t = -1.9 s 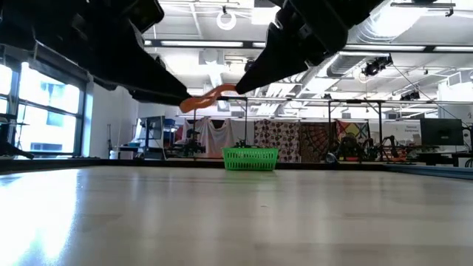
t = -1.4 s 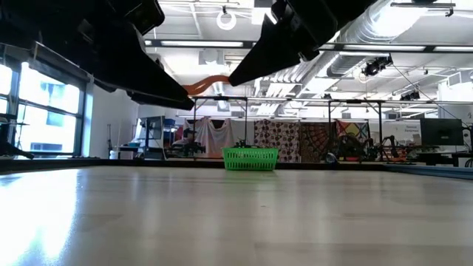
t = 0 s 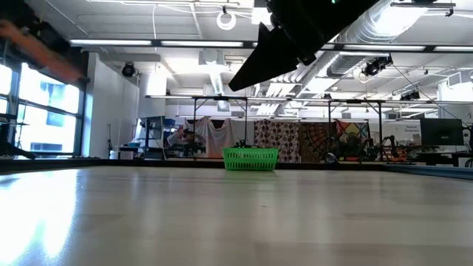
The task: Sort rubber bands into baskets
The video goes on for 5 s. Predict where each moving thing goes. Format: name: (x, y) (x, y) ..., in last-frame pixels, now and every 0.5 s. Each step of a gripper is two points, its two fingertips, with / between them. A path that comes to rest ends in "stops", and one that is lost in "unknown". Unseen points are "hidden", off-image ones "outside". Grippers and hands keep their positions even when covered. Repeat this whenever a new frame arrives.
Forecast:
robot's left gripper: outside outside outside outside outside outside outside outside outside outside (144, 7)/(144, 7)
robot's right gripper: (233, 86)/(238, 85) (232, 87)/(237, 87) (231, 91)/(236, 89) (231, 91)/(236, 89) (230, 91)/(235, 90) (238, 106)/(238, 106) (237, 112)/(237, 112) (224, 100)/(224, 100) (213, 92)/(213, 92) (248, 78)/(248, 78) (325, 34)/(325, 34)

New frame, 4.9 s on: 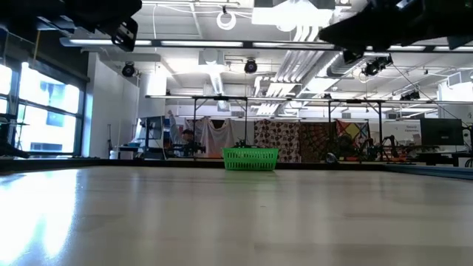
robot's left gripper: (139, 4)/(139, 4) (154, 22)/(154, 22) (146, 35)/(146, 35) (114, 44)/(114, 44) (116, 51)/(116, 51) (126, 68)/(126, 68) (129, 79)/(129, 79) (130, 87)/(130, 87) stops
robot's right gripper: (316, 35)/(316, 35) (340, 39)/(340, 39) (367, 39)/(367, 39) (373, 53)/(373, 53) (372, 60)/(372, 60) (363, 70)/(363, 70) (359, 81)/(359, 81) stops

